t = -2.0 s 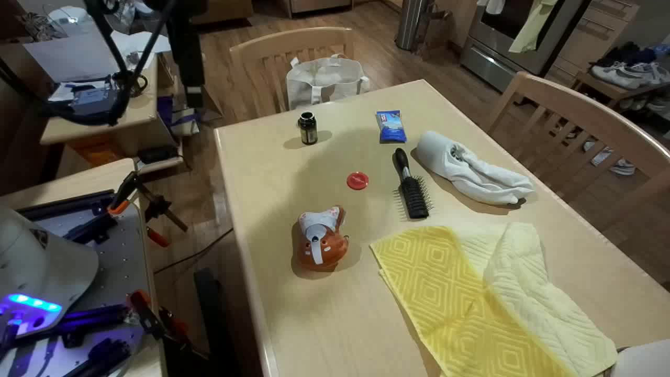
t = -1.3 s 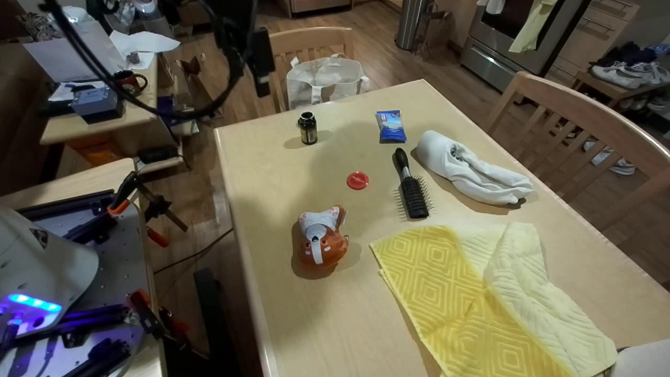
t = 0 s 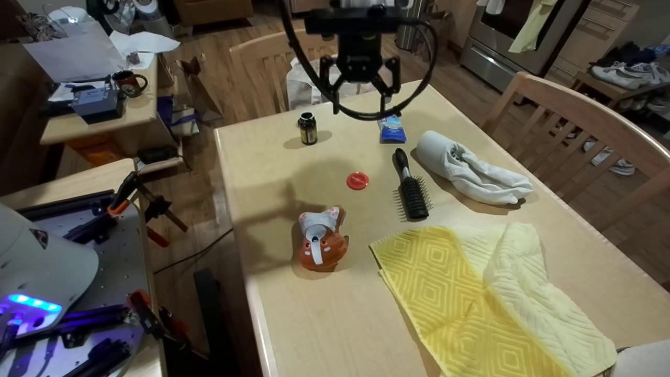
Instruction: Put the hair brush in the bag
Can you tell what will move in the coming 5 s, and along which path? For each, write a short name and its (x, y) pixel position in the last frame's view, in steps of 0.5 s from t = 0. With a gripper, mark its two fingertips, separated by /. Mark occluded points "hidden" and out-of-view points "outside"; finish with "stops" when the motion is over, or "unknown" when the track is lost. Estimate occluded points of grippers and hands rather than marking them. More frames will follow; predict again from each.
black hair brush: (409, 186) (409, 186) (409, 186) (409, 186) (409, 186) (409, 186) (407, 186) (402, 185) (396, 167) (402, 112) (388, 106)
gripper: (381, 116)/(339, 113) (383, 150)/(347, 147) (396, 156)/(362, 157) (427, 154)/(391, 157) (423, 161)/(388, 162) (415, 176)/(382, 174) (409, 181)/(391, 180) (403, 180)/(394, 179) (395, 166)/(387, 165) (400, 106)/(391, 107) (386, 101)/(378, 103)

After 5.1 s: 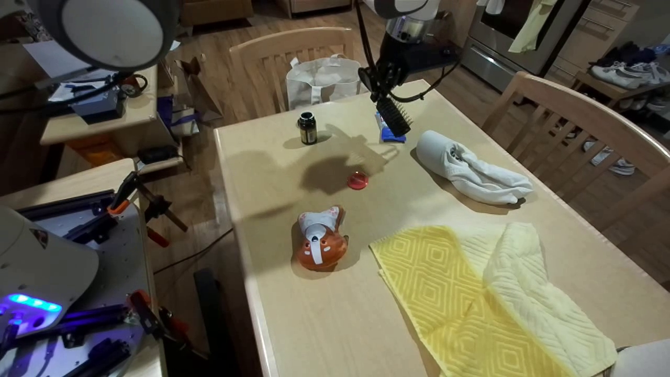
black hair brush: (386, 106) (359, 78) (337, 58) (313, 44) (289, 34) (273, 34) (267, 42) (268, 41) (269, 39) (265, 38) (261, 38)
gripper: (381, 99)/(374, 101) (345, 57)/(339, 60) (342, 52)/(338, 56) (290, 29)/(285, 33) (278, 28)/(274, 32) (266, 23)/(263, 28) (263, 42)/(261, 47) (258, 34)/(256, 39) (277, 33)/(275, 38) (273, 36)/(270, 40) (255, 32)/(252, 36)

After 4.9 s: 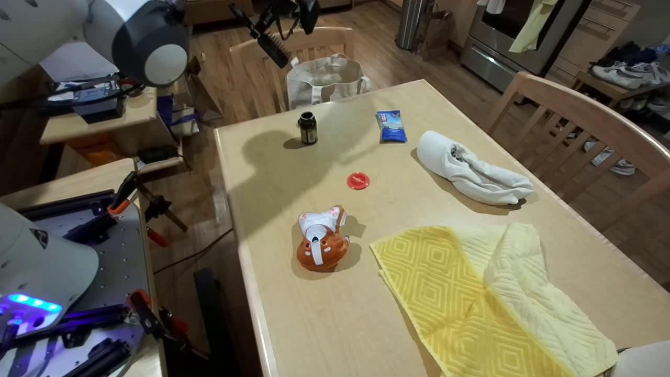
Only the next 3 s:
black hair brush: (262, 38) (258, 38) (267, 40) (278, 43) hidden hidden hidden
gripper: (256, 33)/(253, 37) (252, 31)/(249, 35) (263, 36)/(261, 41) (274, 39)/(273, 44) (279, 32)/(277, 45) (287, 27)/(282, 45) (297, 36)/(285, 49)

